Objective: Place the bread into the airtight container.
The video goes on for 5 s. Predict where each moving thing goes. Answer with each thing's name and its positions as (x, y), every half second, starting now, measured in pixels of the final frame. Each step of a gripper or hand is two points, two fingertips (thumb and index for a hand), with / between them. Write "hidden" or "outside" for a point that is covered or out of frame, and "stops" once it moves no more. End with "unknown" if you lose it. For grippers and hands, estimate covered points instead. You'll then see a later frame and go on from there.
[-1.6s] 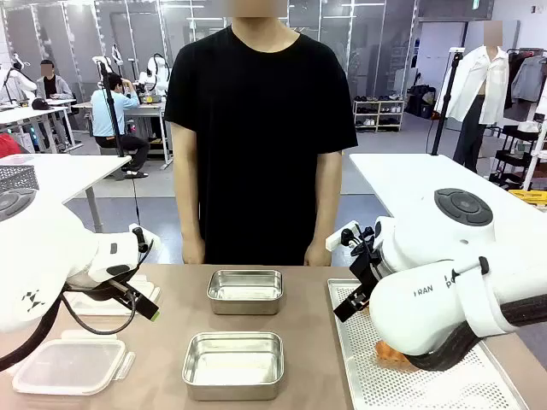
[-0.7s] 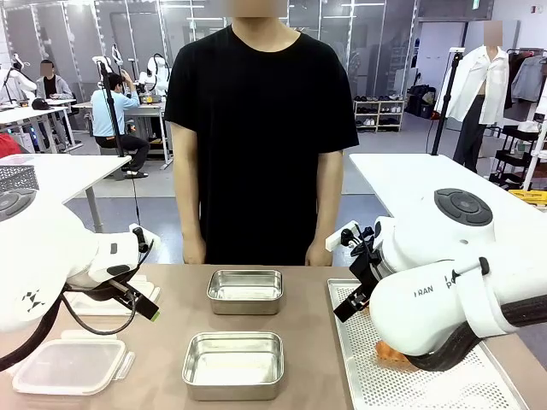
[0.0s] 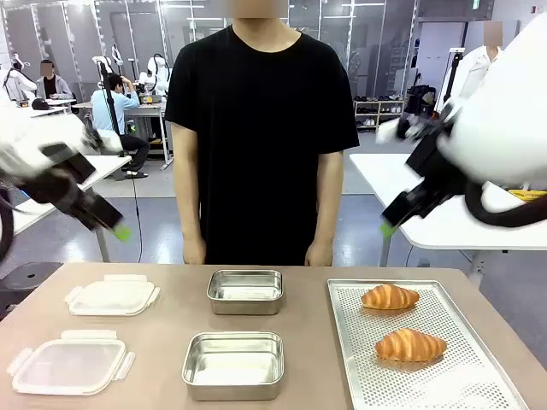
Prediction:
robot's left gripper: (144, 255)/(117, 243) (25, 154)/(1, 150) outside outside stops
robot's right gripper: (407, 226)/(374, 241) (522, 137)/(488, 152) outside outside outside (497, 200)/(533, 237) (435, 272)/(453, 308) (411, 303)/(423, 339) (410, 314)/(421, 350) stops

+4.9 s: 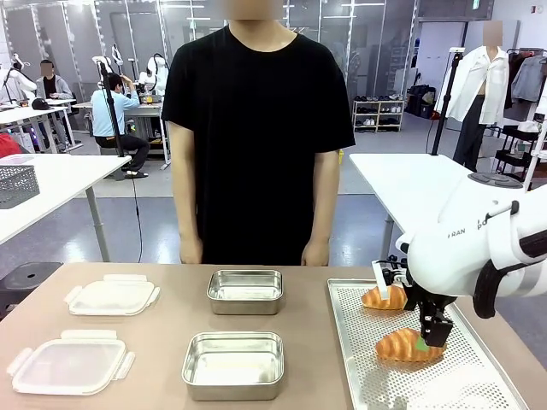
large golden croissant: (410, 346) (410, 346) (410, 345) (409, 345) (406, 330) (375, 323) (309, 325) (254, 338) (239, 351) (236, 361) (235, 366)
robot's right gripper: (409, 312)/(420, 347) (411, 322)/(422, 358) (413, 328)/(422, 362) (409, 337)/(416, 359) (409, 334)/(414, 350) (387, 319)/(390, 335) (316, 322)/(316, 339) (258, 338)/(255, 356) (244, 349)/(239, 365) (242, 340)/(234, 367) (242, 337)/(233, 369)

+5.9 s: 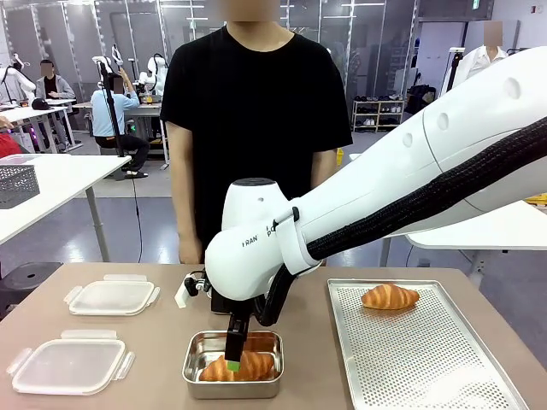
large clear plastic lid: (71, 365) (71, 365) (71, 365) (71, 365) (71, 365) (77, 359) (97, 331) (194, 265) (236, 311) (233, 349) (232, 358)
hand on the left: (199, 266)/(193, 276) (199, 266)/(193, 276) (202, 265)/(196, 275) (193, 263)/(188, 274) (113, 274)/(105, 283) (58, 321)/(40, 334) (51, 306)/(36, 311) (137, 266)/(139, 284) (192, 296)/(176, 310) (189, 341)/(168, 349) (196, 345)/(169, 371)
hand on the right: (303, 267)/(309, 278) (303, 267)/(310, 278) (304, 267)/(311, 277) (290, 265)/(294, 277) (196, 267)/(194, 286) (135, 312)/(136, 339) (145, 325)/(146, 354) (255, 264)/(249, 257) (282, 305)/(299, 316) (278, 345)/(300, 354) (276, 355)/(296, 370)
robot's right gripper: (242, 337)/(233, 369) (253, 304)/(242, 334) (334, 232)/(320, 254) (418, 236)/(411, 254) (475, 261)/(477, 287) (469, 258)/(470, 283) (424, 249)/(437, 274) (404, 246)/(410, 269) outside outside outside

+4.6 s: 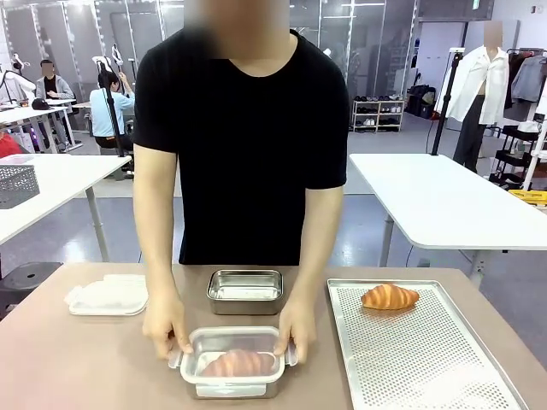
hand on the left: (188, 350)/(167, 357) (198, 343)/(170, 374) (222, 330)/(232, 380) (213, 339)/(190, 383) (191, 281)/(174, 313) (177, 245)/(181, 259) (193, 260)/(187, 269) (226, 258)/(220, 266) (233, 256)/(226, 264) (240, 255)/(233, 263) (229, 255)/(223, 263)
hand on the right: (278, 353)/(300, 361) (276, 355)/(295, 372) (252, 335)/(228, 372) (262, 360)/(260, 377) (292, 305)/(306, 328) (342, 237)/(337, 247) (314, 231)/(317, 240) (312, 245)/(317, 257) (320, 250)/(327, 261) (328, 255)/(336, 265) (314, 260)/(321, 268)
robot's right gripper: outside outside outside outside outside outside (530, 205)/(540, 238) (438, 223)/(457, 255) (420, 248)/(437, 278) (422, 241)/(439, 272) (388, 256)/(401, 284)

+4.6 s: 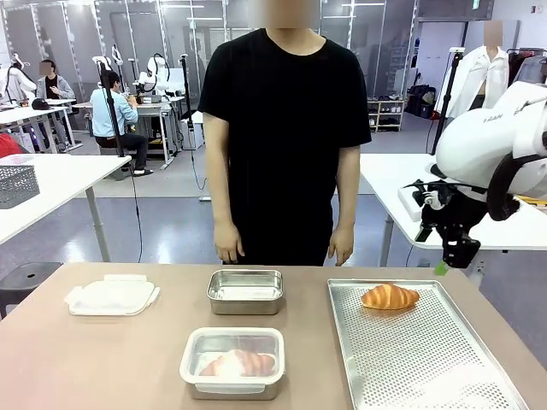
small golden croissant: (390, 297) (390, 297) (390, 297) (390, 297) (390, 298) (391, 299) (388, 290) (370, 263) (317, 249) (269, 259) (252, 272)
hand on the left: (242, 255)/(234, 262) (226, 256)/(220, 263) (215, 257)/(209, 264) (211, 258)/(205, 265) (215, 260)/(209, 267) (215, 261)/(209, 267) (211, 261)/(205, 267) (208, 260)/(202, 266) (209, 259)/(203, 265) (211, 257)/(206, 264) (213, 256)/(208, 263)
hand on the right: (330, 256)/(338, 266) (310, 261)/(317, 269) (298, 263)/(305, 271) (299, 263)/(306, 271) (300, 262)/(307, 271) (302, 261)/(309, 270) (297, 261)/(304, 270) (294, 261)/(301, 270) (296, 261)/(303, 270) stops
robot's right gripper: (421, 242)/(438, 272) (383, 258)/(395, 286) (383, 262)/(394, 287) (383, 274)/(394, 297) (381, 283)/(391, 304) (385, 292)/(391, 305) (387, 293)/(391, 301) (370, 260)/(372, 266) (314, 239)/(315, 245) (267, 252)/(266, 258) (250, 268)/(249, 274)

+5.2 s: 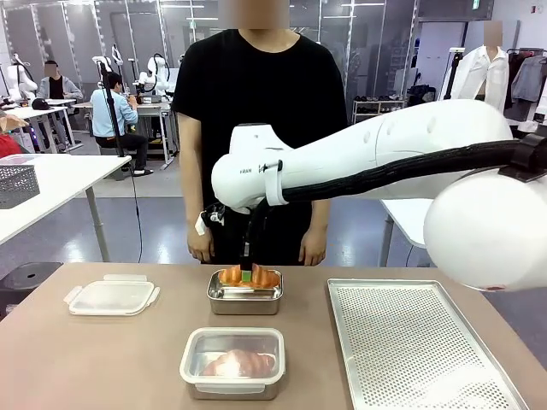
small golden croissant: (249, 277) (245, 283) (245, 291) (244, 296) stops
small clear plastic lid: (112, 296) (112, 296) (112, 296) (112, 296) (112, 296) (112, 296) (112, 296) (112, 296) (126, 283) (208, 231) (229, 261)
hand on the left: (214, 255)/(209, 262) (214, 255)/(209, 262) (211, 258)/(205, 264) (206, 260)/(200, 266) (199, 261)/(193, 267) (192, 261)/(186, 267) (185, 261)/(177, 268) (93, 261)/(87, 268) (97, 269)/(87, 278) (162, 225)/(172, 238) (191, 255)/(185, 265)
hand on the right: (300, 261)/(307, 268) (303, 261)/(309, 269) (301, 262)/(308, 271) (299, 264)/(306, 272) (293, 265)/(300, 274) (285, 265)/(292, 274) (273, 265)/(279, 274) (170, 249)/(170, 267) (160, 267)/(159, 286) (246, 220)/(244, 234) (266, 254)/(276, 271)
robot's right gripper: (248, 274)/(247, 281) (245, 270)/(242, 289) (247, 267)/(243, 286) (248, 266)/(244, 286) (248, 266)/(244, 286) (248, 266)/(244, 286) (260, 235)/(255, 255) (320, 176)/(311, 194) (430, 141)/(407, 156) (516, 122)/(481, 134) outside/(511, 110)

